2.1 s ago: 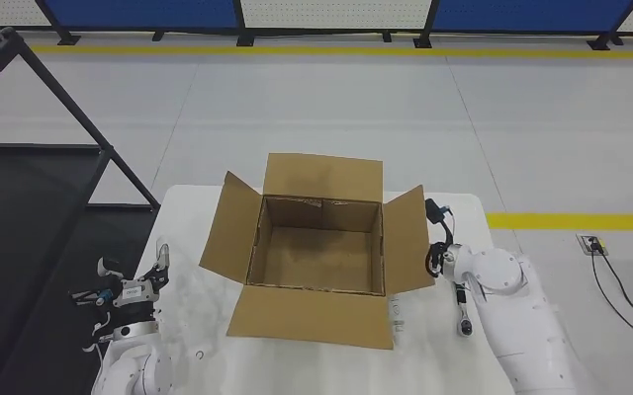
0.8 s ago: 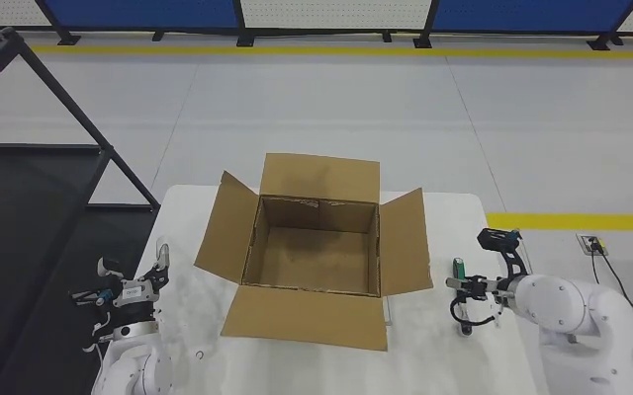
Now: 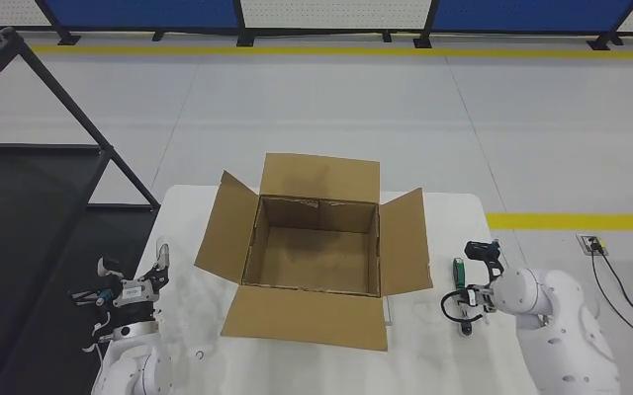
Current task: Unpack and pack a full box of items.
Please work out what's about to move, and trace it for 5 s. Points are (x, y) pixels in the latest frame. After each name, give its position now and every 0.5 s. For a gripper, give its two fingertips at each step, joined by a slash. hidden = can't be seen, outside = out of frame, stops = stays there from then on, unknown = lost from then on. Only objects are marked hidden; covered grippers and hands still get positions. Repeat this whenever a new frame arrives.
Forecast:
green-handled ratchet wrench: (462, 296) (462, 296) (462, 296) (480, 262) (423, 234) (346, 208) (335, 225) (324, 241) (314, 258) (315, 264) (315, 266)
robot's right gripper: (449, 296)/(489, 301) (450, 297)/(476, 299) (453, 298)/(469, 300) (472, 272)/(474, 273) (463, 207)/(465, 207) (340, 212)/(342, 210) (328, 216)/(330, 215) (310, 236)/(312, 234) (314, 258)/(315, 257) (315, 271)/(321, 261) (308, 263)/(318, 250)

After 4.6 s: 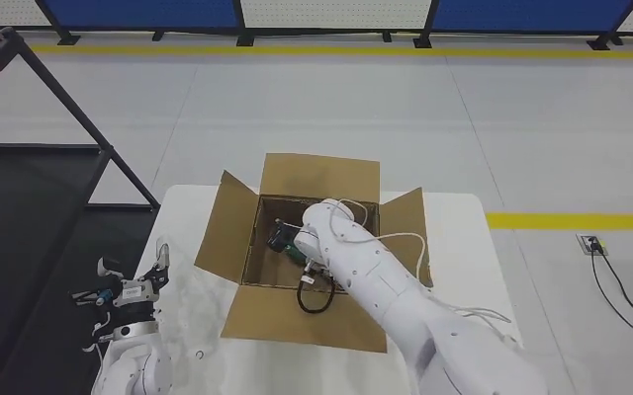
robot's right gripper: (314, 273)/(322, 260) (306, 258)/(316, 245) (277, 236)/(292, 215) (264, 242)/(300, 200) (357, 245)/(425, 215) (447, 271)/(516, 275) (392, 314)/(448, 299) (403, 314)/(466, 314) (385, 333)/(443, 336) (369, 335)/(425, 329) (357, 335)/(409, 320)

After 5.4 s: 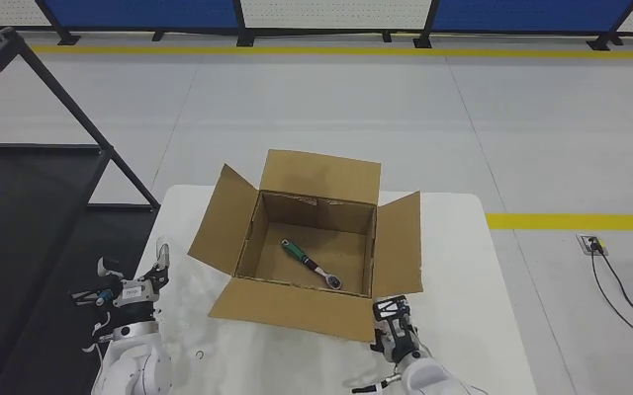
small white bottle: hidden hidden hidden (442, 292) (438, 254) (336, 244) (311, 238) hidden hidden hidden hidden
robot's right gripper: (354, 328)/(402, 313) (366, 320)/(393, 312) (387, 308)/(400, 306) (433, 291)/(445, 293) (441, 257)/(453, 259) (320, 256)/(336, 249) (285, 227)/(298, 220) (284, 236)/(296, 228) (308, 245)/(319, 238) (310, 249)/(320, 242) (307, 250)/(326, 237)

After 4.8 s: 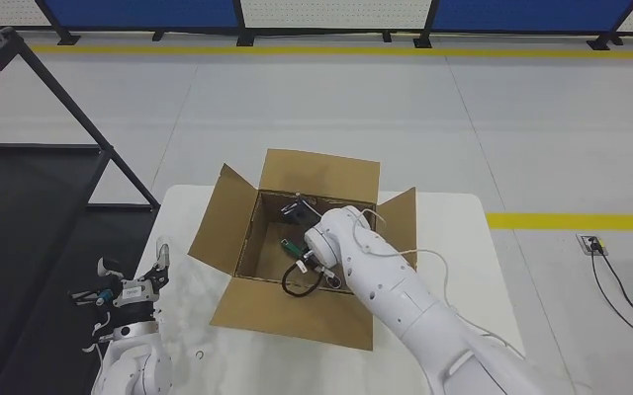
robot's left gripper: (101, 260)/(169, 245) (102, 260)/(169, 245) (102, 260)/(169, 245) (102, 260)/(169, 245) (99, 260)/(167, 245) (101, 260)/(169, 244) (97, 265)/(165, 247) (93, 268)/(161, 249) (93, 265)/(161, 247) (90, 266)/(157, 245) (96, 249)/(161, 229)
robot's right gripper: (308, 251)/(325, 239) (300, 251)/(329, 231) (287, 236)/(342, 211) (344, 228)/(397, 216) (394, 206)/(431, 215) (386, 223)/(410, 235) (317, 231)/(350, 232) (290, 245)/(336, 238) (305, 244)/(353, 243) (289, 224)/(333, 223) (299, 231)/(340, 231)

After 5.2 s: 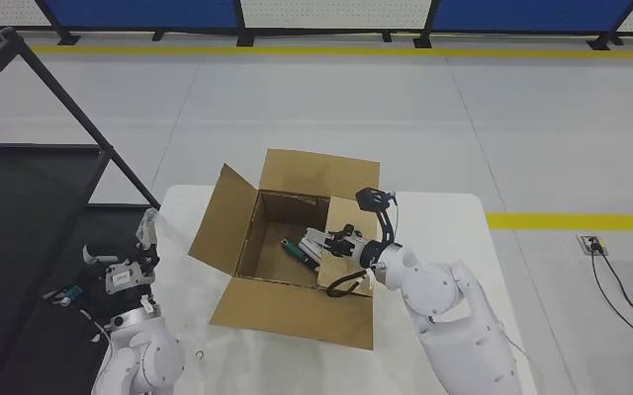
robot's left gripper: (91, 246)/(152, 221) (117, 233)/(171, 205) (144, 229)/(200, 206) (134, 232)/(193, 207) (72, 246)/(125, 206) (97, 261)/(168, 251) (107, 260)/(179, 258) (135, 248)/(211, 257) (171, 245)/(241, 261) (185, 249)/(252, 268) (172, 247)/(242, 262)
robot's right gripper: (304, 233)/(344, 234) (307, 239)/(345, 238) (308, 244)/(347, 240) (296, 243)/(335, 234) (283, 236)/(324, 227) (274, 233)/(315, 223) (266, 236)/(308, 223) (243, 235)/(286, 218) (222, 254)/(261, 220) (235, 226)/(280, 216) (245, 228)/(290, 222)

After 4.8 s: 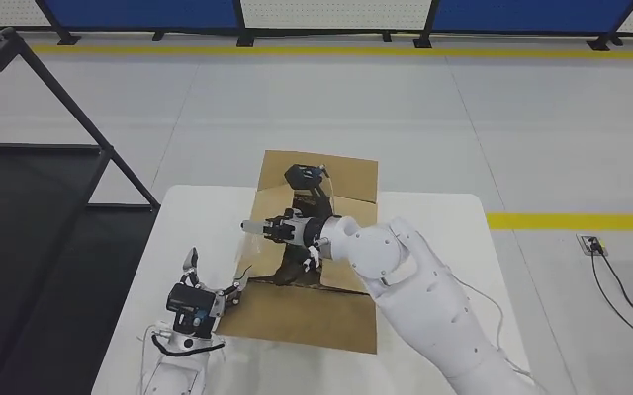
robot's left gripper: (187, 248)/(254, 268) (114, 258)/(188, 259) (150, 257)/(215, 270) (179, 258)/(232, 276) (192, 255)/(242, 277) (196, 248)/(246, 268) (191, 247)/(240, 264) (208, 251)/(253, 273) (208, 252)/(255, 272) (236, 263)/(239, 265) (226, 261)/(227, 261)
robot's right gripper: (241, 227)/(286, 220) (250, 231)/(293, 225) (251, 233)/(295, 226) (252, 233)/(295, 227) (251, 233)/(295, 226) (250, 234)/(294, 227) (250, 233)/(294, 226) (249, 233)/(293, 225) (250, 234)/(294, 226) (249, 236)/(294, 228) (249, 239)/(293, 230)

